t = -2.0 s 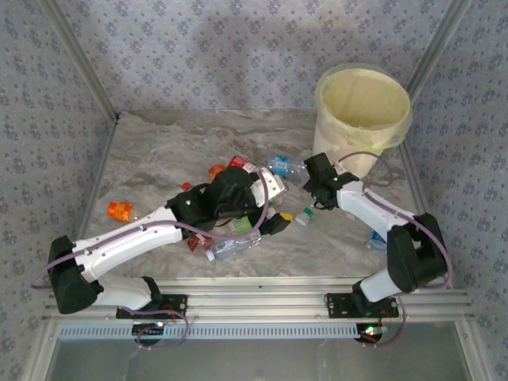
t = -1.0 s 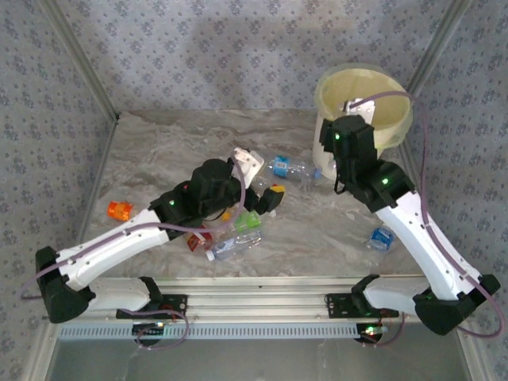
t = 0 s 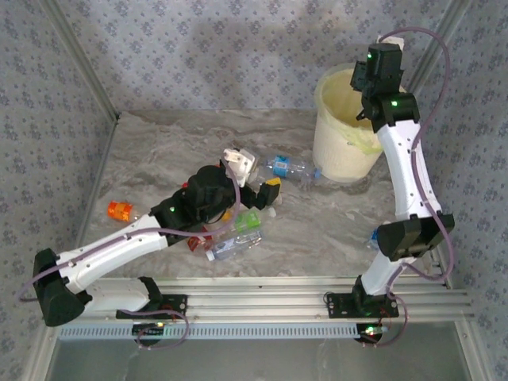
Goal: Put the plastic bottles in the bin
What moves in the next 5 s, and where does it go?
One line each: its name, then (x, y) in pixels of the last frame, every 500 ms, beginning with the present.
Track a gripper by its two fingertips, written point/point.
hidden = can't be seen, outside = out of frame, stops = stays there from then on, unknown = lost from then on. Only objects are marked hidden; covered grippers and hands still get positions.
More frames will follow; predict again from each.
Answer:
robot's left gripper: (250, 161)/(277, 179) (249, 161)/(277, 180) (252, 159)/(280, 178) (254, 162)/(281, 182) (254, 166)/(281, 185) (248, 188)/(274, 206) (212, 211)/(239, 226) (208, 227)/(233, 243) (210, 235)/(233, 251) (217, 240)/(237, 255) (221, 244)/(239, 258)
robot's right gripper: (366, 69)/(388, 74) (350, 99)/(368, 103) (338, 107)/(361, 115) (339, 100)/(369, 109) (338, 122)/(366, 133) (309, 159)/(335, 163) (287, 189)/(314, 190) (278, 198)/(303, 197) (278, 207)/(302, 206) (282, 211)/(306, 210) (282, 213)/(307, 212)

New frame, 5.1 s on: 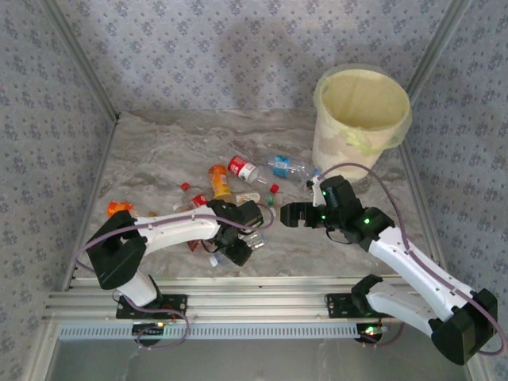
slim clear bottle with white cap: (239, 248) (239, 250) (247, 245) (266, 228) (272, 226) (274, 225) (298, 204) (327, 178) (344, 133) (352, 121) (359, 116)
robot's left gripper: (221, 244)/(240, 258) (223, 250)/(240, 263) (230, 251)/(243, 259) (258, 236)/(272, 239) (269, 232)/(281, 233) (271, 231)/(283, 232) (266, 223)/(286, 229) (260, 177)/(280, 198) (251, 169)/(272, 194) stops
robot's right gripper: (282, 214)/(306, 213) (283, 216)/(307, 215) (287, 214)/(311, 218) (283, 205)/(298, 212) (277, 202)/(288, 208) (276, 201)/(284, 206) (291, 197)/(302, 201) (323, 160)/(339, 162) (339, 117)/(358, 121) (365, 72)/(387, 77) (369, 74)/(389, 78)

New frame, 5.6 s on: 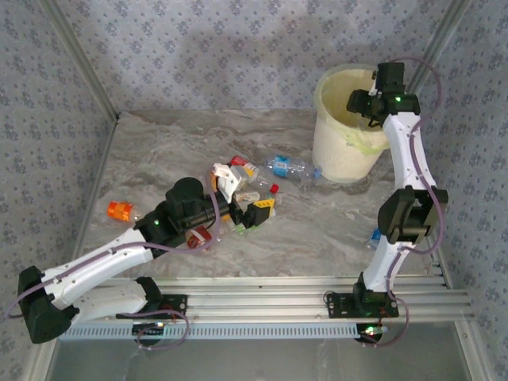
bottle with lime green label: (245, 223) (245, 223) (245, 223) (245, 223) (245, 223) (246, 223) (248, 222) (250, 222) (267, 213) (289, 204) (302, 199)
robot's left gripper: (253, 174)/(273, 200) (254, 176)/(273, 202) (253, 174)/(273, 200) (247, 176)/(270, 198) (231, 205)/(252, 226) (233, 211)/(251, 230) (234, 214)/(250, 232) (236, 222)/(250, 236) (241, 231)/(252, 242) (278, 210)/(287, 217) (290, 214)/(296, 220)
robot's right gripper: (355, 103)/(373, 109) (351, 105)/(377, 115) (352, 105)/(382, 115) (324, 151)/(351, 159) (310, 184)/(332, 190) (301, 194)/(323, 198) (301, 196)/(323, 200) (303, 198)/(325, 202) (305, 200)/(327, 205) (310, 199)/(327, 207) (315, 179)/(326, 187)

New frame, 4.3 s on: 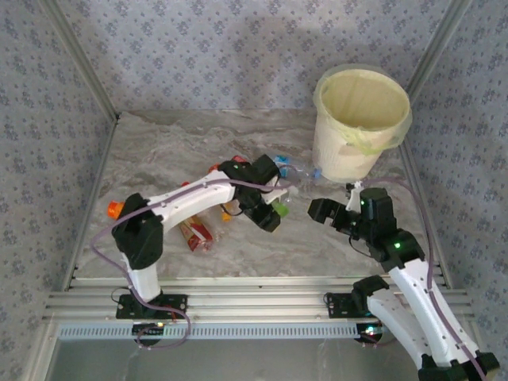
bottle with lime green label: (279, 207) (302, 198) (302, 199) (302, 199) (302, 199) (311, 192) (334, 155) (357, 113) (365, 105) (360, 116) hidden
robot's left gripper: (262, 219)/(272, 228) (290, 212)/(297, 218) (289, 213)/(296, 219) (289, 213)/(295, 219) (288, 212)/(296, 220) (281, 201)/(294, 215) (262, 182)/(278, 203) (247, 168)/(267, 190) (251, 171)/(271, 192) (253, 174)/(273, 193) (253, 178)/(273, 197)
robot's right gripper: (310, 206)/(330, 214) (314, 188)/(326, 196) (311, 172)/(321, 180) (301, 171)/(309, 177) (303, 170)/(310, 174) (313, 167)/(321, 170) (343, 122)/(354, 124) (369, 70)/(382, 73) (377, 71)/(389, 74) (356, 95)/(371, 99) (352, 94)/(378, 100)

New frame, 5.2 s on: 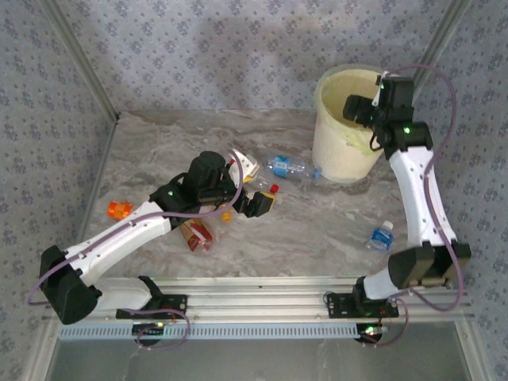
clear bottle with cream label and green neck band: (256, 200) (256, 200) (256, 200) (256, 200) (256, 200) (256, 200) (258, 200) (273, 196) (291, 188) stops
robot's left gripper: (254, 178)/(273, 198) (251, 178)/(272, 197) (245, 183)/(265, 202) (243, 189)/(259, 209) (241, 187)/(256, 207) (246, 202)/(260, 220) (245, 211)/(256, 224) (259, 208)/(269, 217) (277, 201)/(285, 208) stops
robot's right gripper: (353, 104)/(381, 111) (328, 170)/(357, 177) (308, 203)/(330, 207) (305, 206)/(325, 210) (302, 205)/(319, 211) (303, 203)/(318, 211) (305, 204)/(321, 212) (301, 206)/(316, 216) (308, 182)/(320, 192) (300, 164)/(312, 175) (294, 166)/(302, 172)

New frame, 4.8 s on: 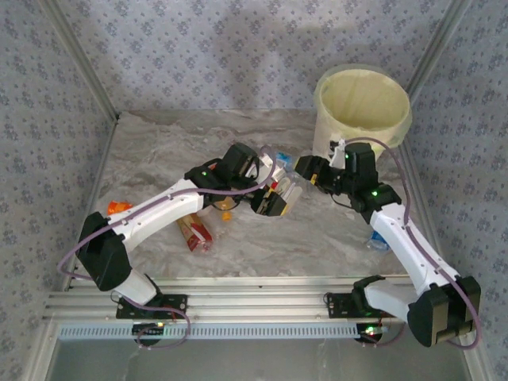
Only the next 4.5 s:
clear bottle with cream label and green neck band: (291, 189) (291, 189) (297, 183) (329, 141) (357, 98) (361, 99) (359, 106) hidden hidden hidden
robot's left gripper: (278, 199)/(286, 207) (278, 199)/(287, 208) (272, 195)/(288, 212) (256, 180)/(275, 200) (244, 171)/(267, 190) (243, 170)/(266, 189) (244, 171)/(267, 190) (245, 172)/(267, 190) (249, 174)/(270, 195) (255, 178)/(274, 201)
robot's right gripper: (295, 166)/(305, 174) (294, 166)/(301, 171) (303, 158)/(310, 163) (336, 118)/(346, 122) (364, 73)/(377, 77) (369, 66)/(382, 69) (359, 89)/(370, 93) (355, 84)/(376, 91) (356, 89)/(382, 96) (359, 147)/(386, 156)

